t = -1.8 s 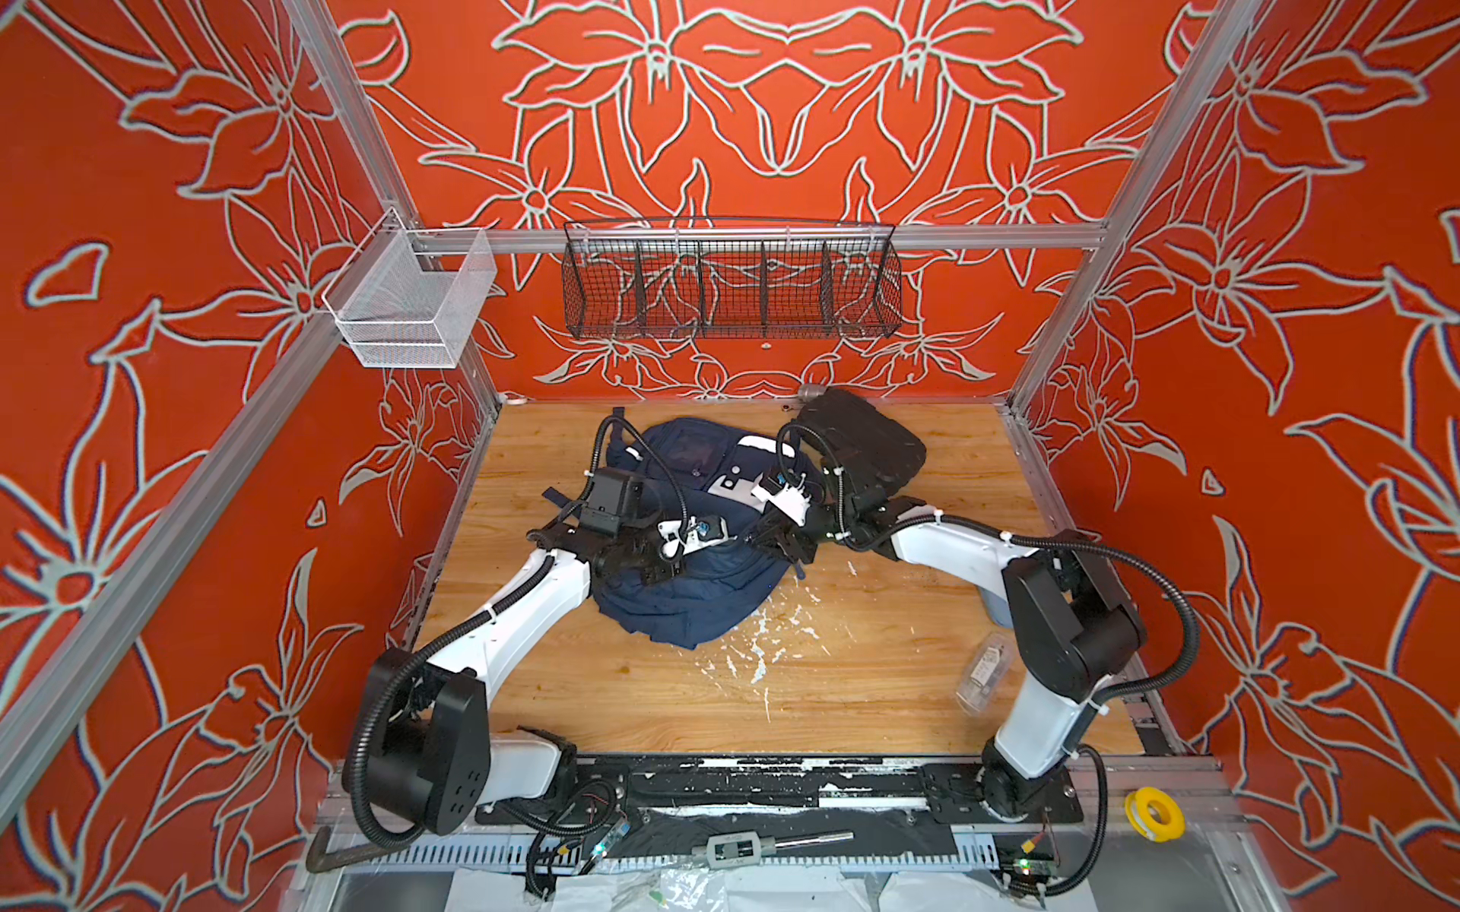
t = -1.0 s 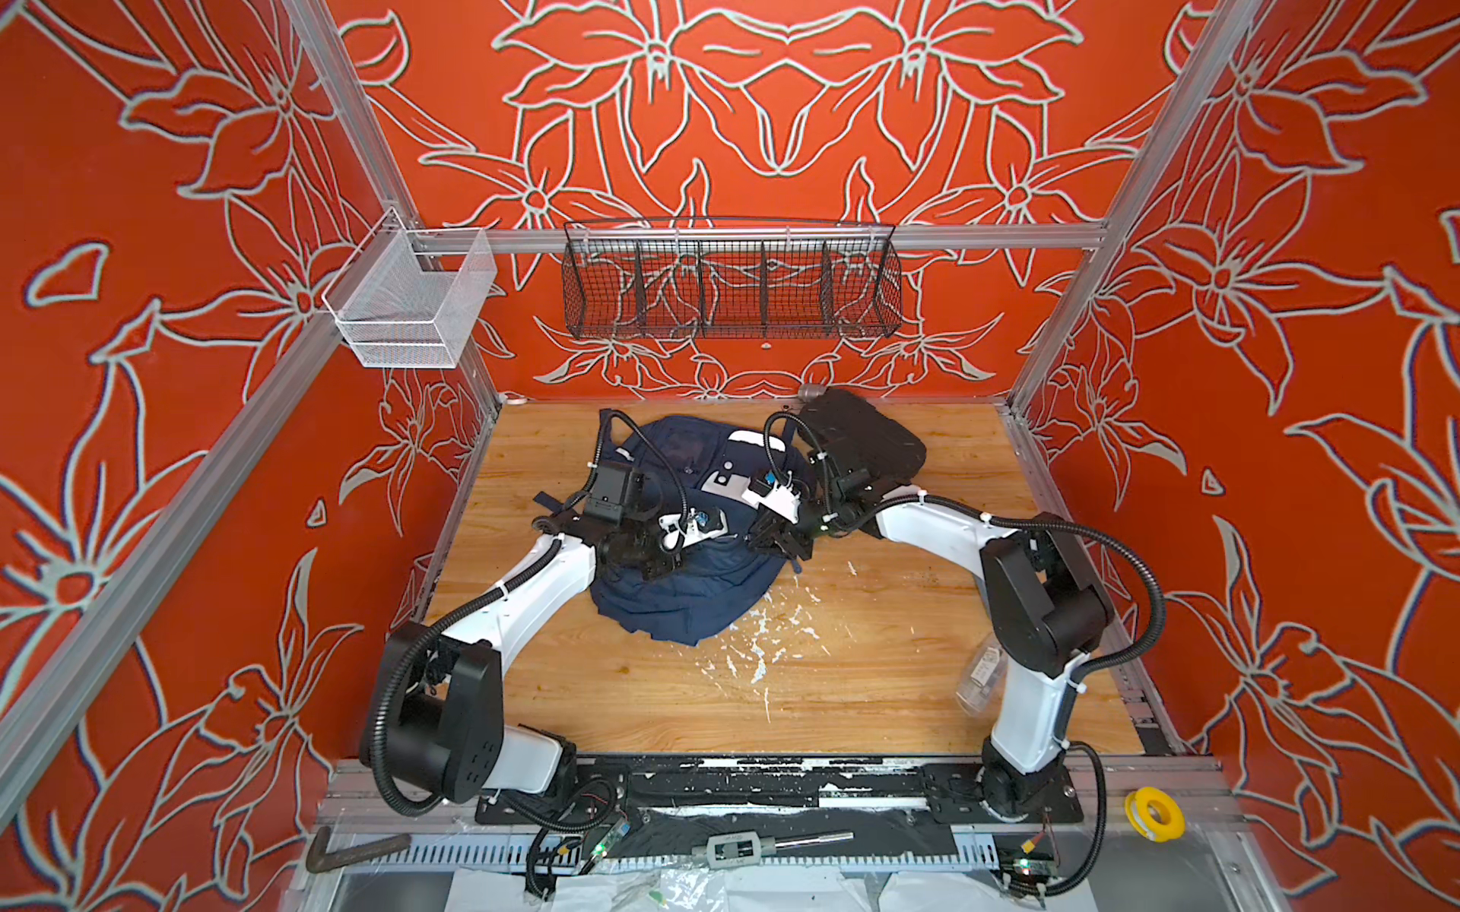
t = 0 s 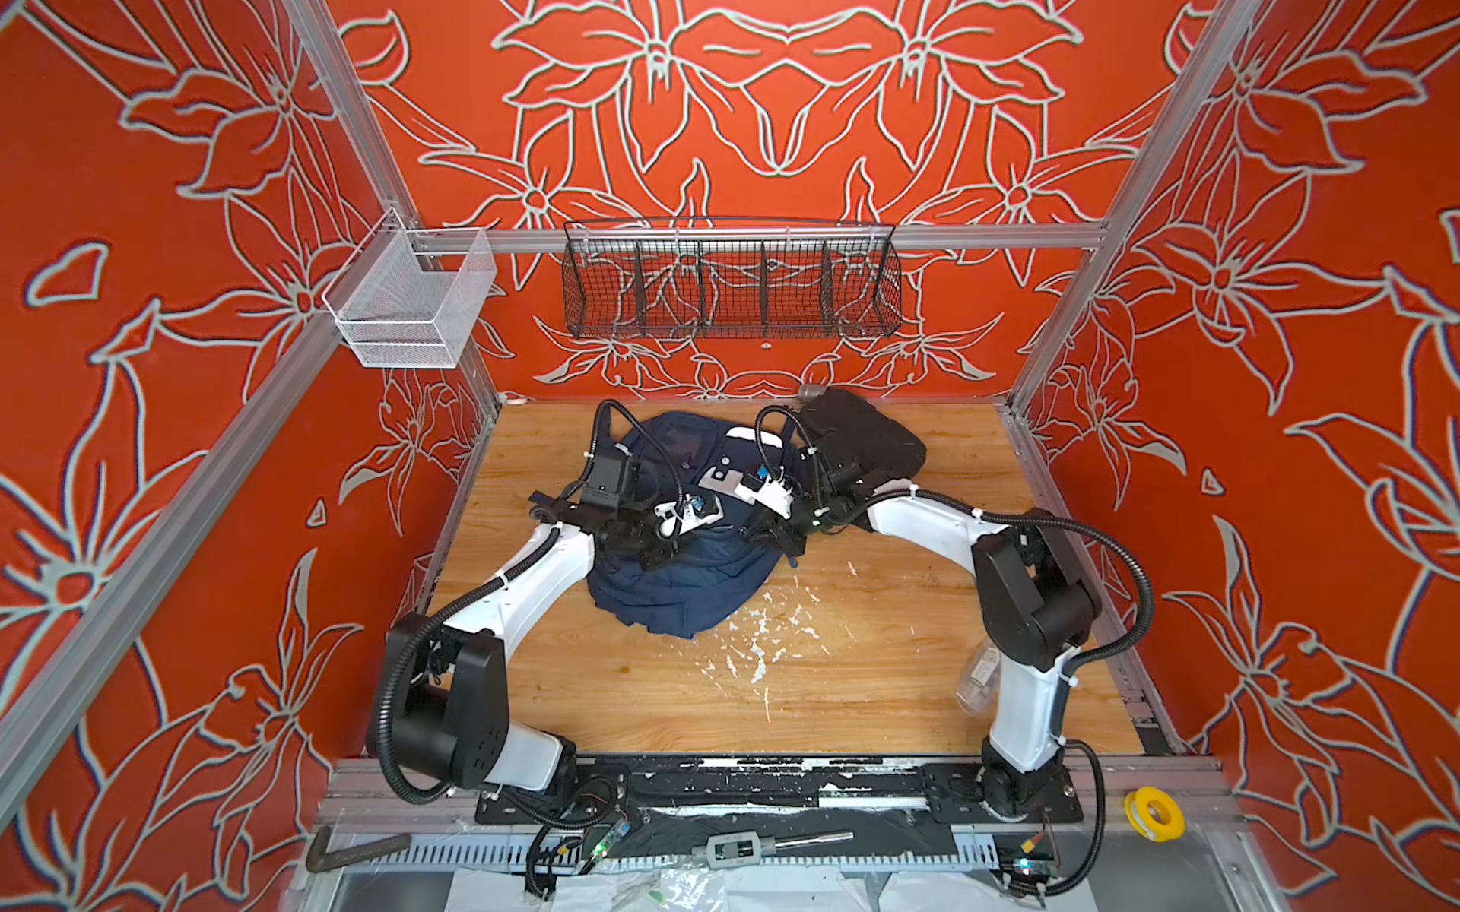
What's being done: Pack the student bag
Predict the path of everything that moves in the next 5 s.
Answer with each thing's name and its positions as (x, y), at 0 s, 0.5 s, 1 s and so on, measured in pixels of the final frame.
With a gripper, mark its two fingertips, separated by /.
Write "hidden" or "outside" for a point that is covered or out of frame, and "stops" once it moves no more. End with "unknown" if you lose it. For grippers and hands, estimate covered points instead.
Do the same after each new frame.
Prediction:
navy blue backpack: (682, 520) (655, 538) (664, 540) (664, 540) (662, 542) (662, 543) (663, 543) (669, 539) (678, 555) (673, 539) (672, 530)
left gripper: (675, 549)/(678, 543) (682, 543)/(689, 536) (705, 536)/(712, 529) (691, 483)/(696, 477) (716, 489)/(725, 486) (725, 495)/(734, 493) (731, 495)/(741, 490) (706, 481)/(724, 466) (684, 477)/(705, 456) (686, 463)/(706, 442) (693, 423)/(719, 401)
right gripper: (751, 527)/(755, 534) (739, 492)/(746, 499) (748, 502)/(755, 508) (748, 506)/(755, 513) (756, 535)/(762, 542) (757, 548)/(764, 554) (759, 556)/(766, 563) (748, 569)/(755, 575) (773, 536)/(779, 542) (771, 559)/(778, 565) (762, 578)/(769, 585)

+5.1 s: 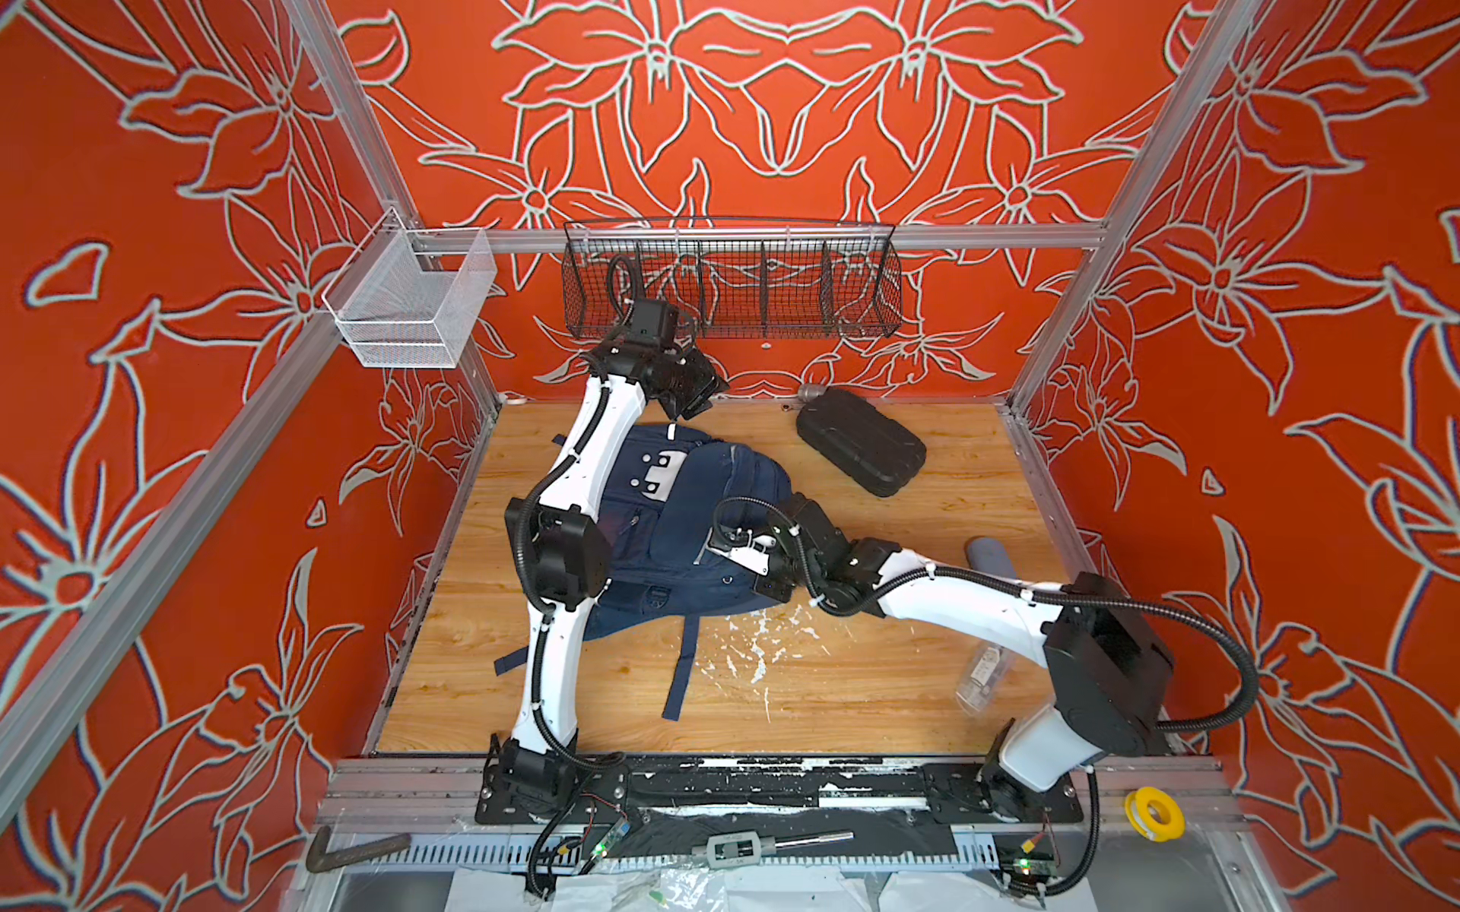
grey-blue oblong case: (997, 581) (997, 581) (997, 581) (997, 581) (997, 581) (997, 581) (997, 581) (996, 581) (994, 581) (982, 572) (908, 526)
left gripper: (696, 410)/(723, 388) (728, 488)/(739, 486) (736, 497)/(745, 494) (733, 488)/(742, 482) (733, 463)/(742, 454) (726, 476)/(734, 468) (722, 483)/(729, 476) (719, 471)/(725, 464) stops
right gripper: (760, 581)/(766, 588) (757, 581)/(764, 588) (761, 586)/(768, 592) (764, 581)/(771, 588) (738, 571)/(745, 578) (793, 529)/(803, 546) (868, 502)/(888, 526) (949, 549)/(995, 563) (963, 558)/(1015, 575) (965, 564)/(1002, 578) (895, 521)/(925, 538)

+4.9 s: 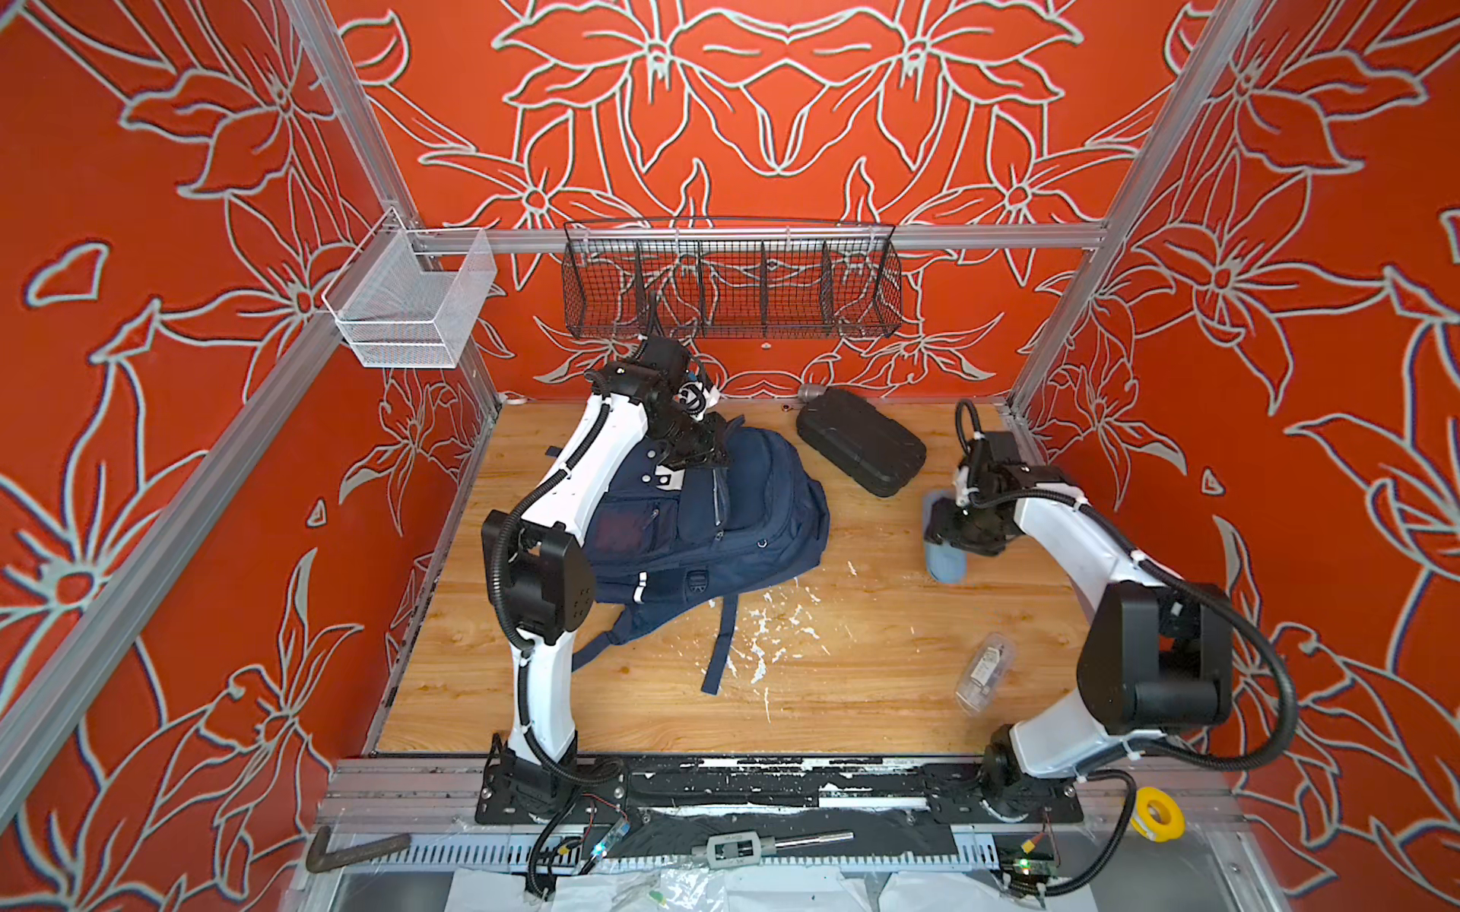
grey-blue oblong case: (942, 536) (771, 488) (726, 486) (723, 488) (723, 488) (723, 487) (723, 486) (724, 487) (725, 490) (725, 490) hidden
small clear plastic box: (983, 670) (983, 670) (983, 670) (983, 670) (983, 670) (977, 650) (967, 616) (891, 532) (787, 457) (747, 471) (754, 485)
right gripper: (928, 531)/(960, 547) (761, 482)/(782, 500) (720, 461)/(737, 483) (839, 472)/(846, 502) (923, 597)/(957, 635) (953, 632)/(993, 667) (949, 606)/(978, 632) (876, 532)/(898, 551) (776, 462)/(792, 478) (738, 470)/(754, 486) (746, 476)/(764, 499)

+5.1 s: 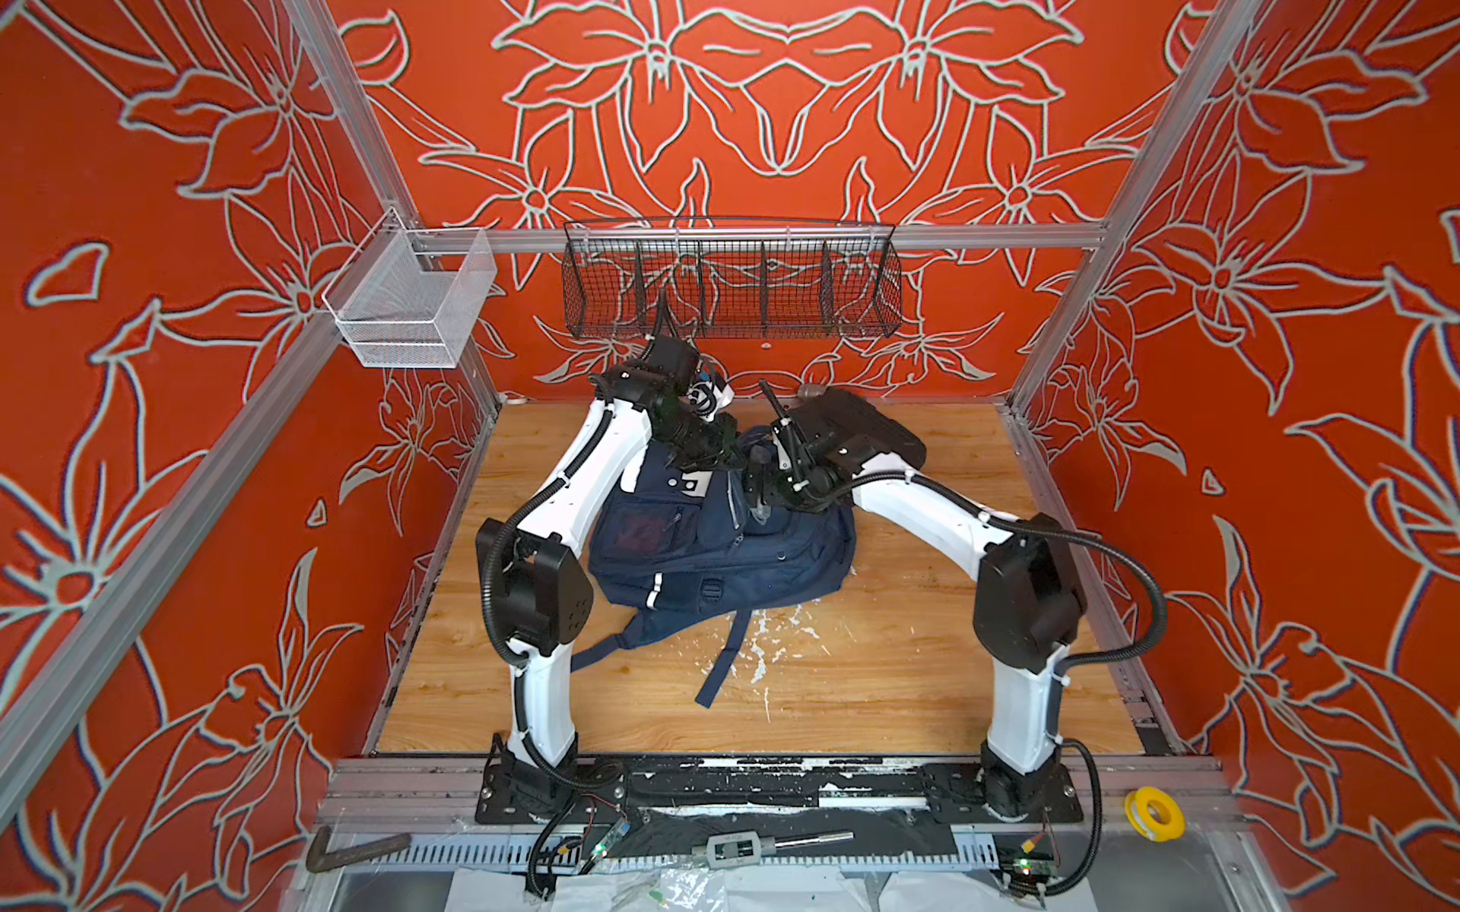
left gripper: (728, 463)/(735, 456) (732, 465)/(739, 458) (735, 497)/(747, 481) (710, 546)/(718, 534) (709, 565)/(713, 556) (719, 569)/(724, 560) (727, 549)/(734, 540) (731, 521)/(738, 514) stops
right gripper: (751, 477)/(769, 502) (803, 465)/(812, 490) (803, 479)/(810, 499) (780, 505)/(787, 515) (789, 494)/(796, 501) (790, 485)/(797, 492) (791, 503)/(799, 514) (791, 544)/(802, 562) (797, 553)/(807, 565) (803, 561)/(812, 568) (807, 560)/(815, 566)

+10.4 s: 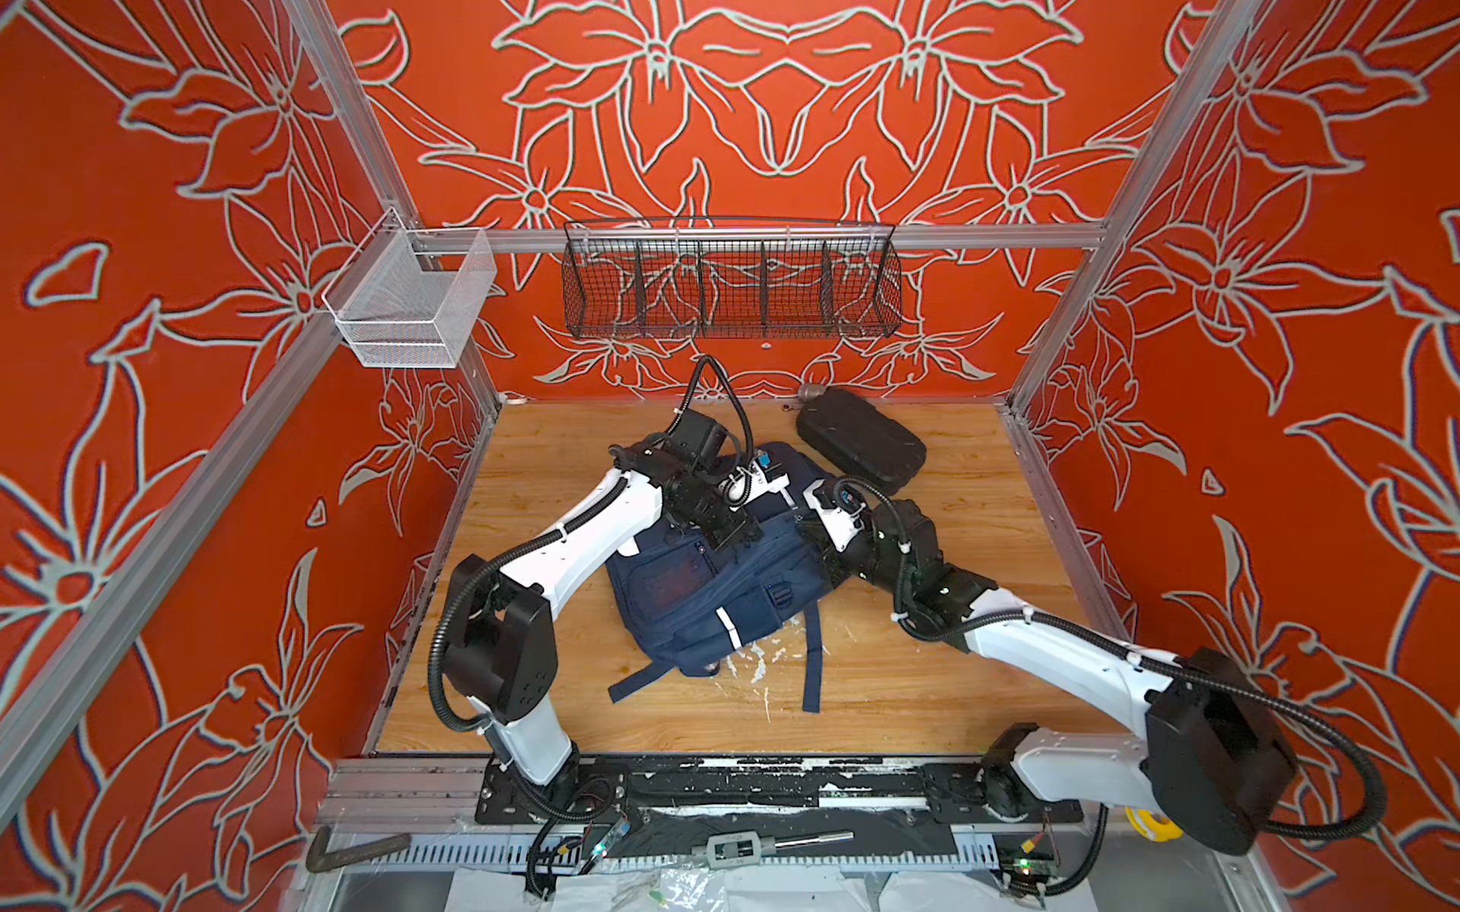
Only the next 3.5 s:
navy blue backpack: (730, 554) (716, 552) (691, 531) (691, 504) stops
left gripper: (735, 540)/(741, 534) (714, 547)/(721, 540) (687, 538)/(693, 531) (663, 521)/(670, 514) (654, 524)/(661, 517) (645, 523)/(652, 516) (665, 557)/(679, 544) (680, 558)/(694, 546)
right gripper: (814, 549)/(821, 556) (810, 534)/(817, 540) (776, 549)/(782, 556) (759, 541)/(765, 548) (767, 537)/(774, 543) (761, 547)/(768, 554) (749, 549)/(756, 558) (744, 559)/(753, 570)

